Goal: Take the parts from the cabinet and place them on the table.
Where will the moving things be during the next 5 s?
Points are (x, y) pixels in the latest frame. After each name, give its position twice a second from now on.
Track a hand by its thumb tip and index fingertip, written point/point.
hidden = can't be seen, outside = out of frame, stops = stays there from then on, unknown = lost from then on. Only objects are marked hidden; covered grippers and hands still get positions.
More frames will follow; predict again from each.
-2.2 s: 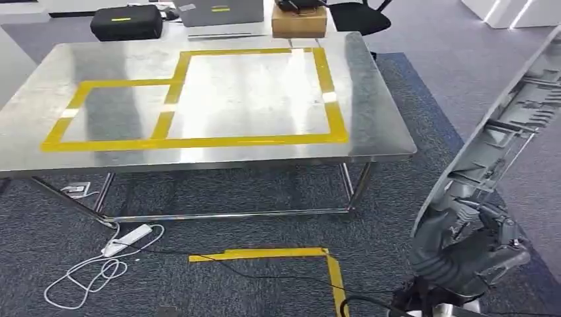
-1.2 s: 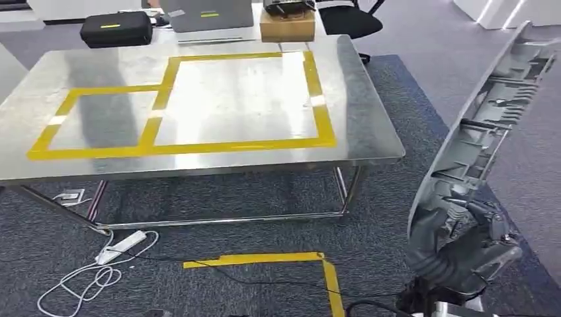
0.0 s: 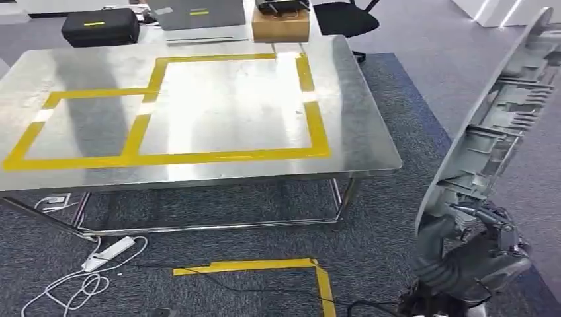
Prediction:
gray plastic hubcap: (492, 131) (492, 130) (498, 133) (500, 135) (501, 138) (499, 137) (499, 136) (501, 139) (500, 137) (498, 129) (495, 120)
right robot hand: (447, 221)/(452, 207) (447, 222)/(452, 208) (449, 221)/(456, 207) (451, 220)/(458, 206) (451, 218)/(458, 204) (450, 218)/(457, 204) (450, 219)/(457, 205) (452, 220)/(459, 206) (451, 215)/(458, 201) (449, 203)/(457, 189) (447, 190)/(455, 176)

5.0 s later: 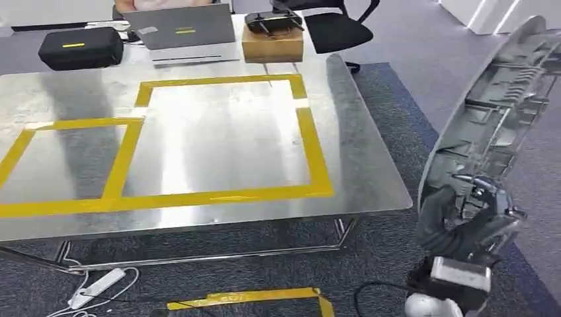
gray plastic hubcap: (495, 120) (455, 93) (370, 95) (275, 116) (239, 134) (248, 146) (250, 149) (251, 149) (251, 150) (249, 151) (247, 152)
right robot hand: (447, 190)/(455, 176) (427, 142)/(439, 128) (364, 123)/(373, 110) (281, 134)/(284, 120) (244, 153)/(240, 135) (254, 164)/(238, 138) (344, 163)/(327, 124) (454, 159)/(439, 107) (542, 163)/(531, 105) (543, 204)/(543, 164) (545, 245)/(555, 224)

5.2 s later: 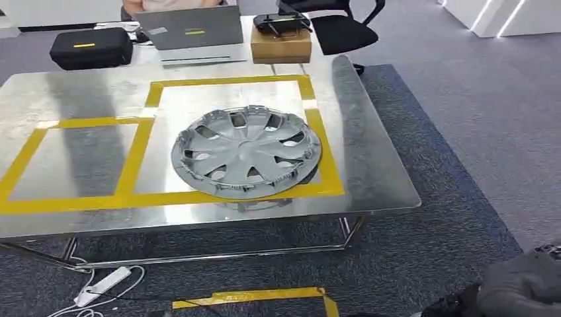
gray plastic hubcap: (246, 152) (249, 141) (251, 130) (255, 115) (259, 98) (264, 81) (259, 72) (267, 66) (269, 62) (272, 59) (279, 57)

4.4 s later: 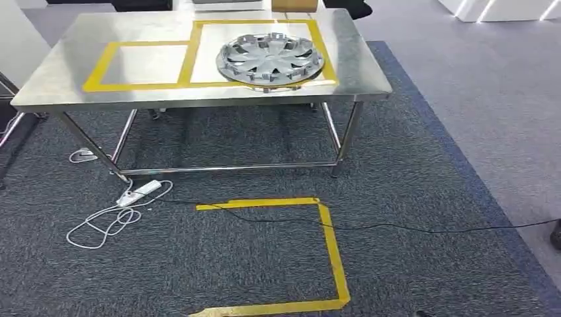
gray plastic hubcap: (270, 60) (278, 57) (325, 58) (389, 62) (467, 76) (528, 91) hidden hidden hidden hidden hidden

